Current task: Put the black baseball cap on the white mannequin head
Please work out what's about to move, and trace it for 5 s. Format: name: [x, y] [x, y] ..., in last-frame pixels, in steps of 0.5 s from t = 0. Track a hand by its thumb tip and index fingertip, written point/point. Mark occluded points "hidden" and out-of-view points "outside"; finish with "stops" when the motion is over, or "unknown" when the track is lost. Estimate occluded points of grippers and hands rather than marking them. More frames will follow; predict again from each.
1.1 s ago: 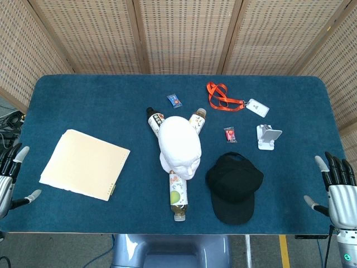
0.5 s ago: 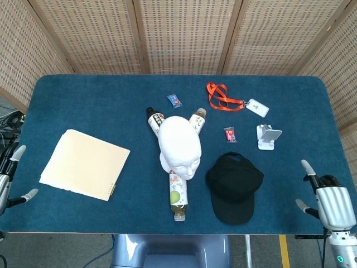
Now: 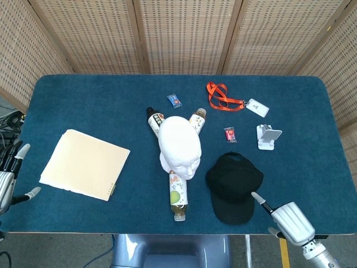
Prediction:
black baseball cap: [234, 187] [234, 187] [234, 187] [234, 187] [235, 183] [238, 168] [238, 152] [239, 143] [253, 116] [270, 85] [260, 75]
red candy packet: [230, 135] [230, 135] [230, 135] [230, 135] [230, 135] [230, 135] hidden hidden hidden [238, 111] [238, 111]
white phone stand: [268, 137] [268, 137] [268, 137] [268, 137] [268, 137] [268, 137] [267, 136] [268, 135] [266, 130] [264, 125] [264, 125]
left robot hand: [40, 188]/[29, 145] [38, 187]/[27, 144] [37, 187]/[26, 144] [38, 187]/[27, 144] [38, 186]/[26, 143] [38, 187]/[27, 144] [38, 187]/[26, 144] [37, 187]/[26, 144] [36, 187]/[24, 143] [35, 187]/[22, 143] [34, 187]/[21, 143]
right robot hand: [269, 228]/[252, 193] [249, 229]/[234, 209] [236, 223]/[225, 209] [228, 220]/[220, 210] [229, 214]/[221, 206] [240, 195]/[234, 186] [250, 174]/[246, 164] [253, 162]/[249, 153] [264, 139]/[263, 129] [278, 113]/[281, 100] [271, 104]/[272, 92]

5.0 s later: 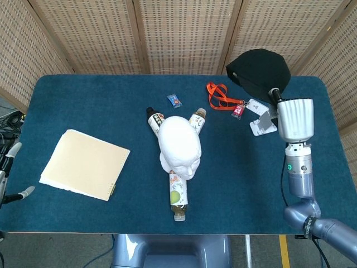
black baseball cap: [260, 75] [223, 83] [201, 102] [189, 112] [182, 129] [187, 141] [186, 145] [186, 147] stops
right robot hand: [271, 104]/[272, 92] [251, 113]/[246, 102] [226, 129]/[221, 119] [205, 138]/[201, 129] [197, 155]/[193, 145] [205, 167]/[202, 159] [206, 171]/[203, 163] [204, 172]/[201, 164] [206, 172]/[195, 160] [219, 175]/[196, 156] [239, 178]/[214, 155]

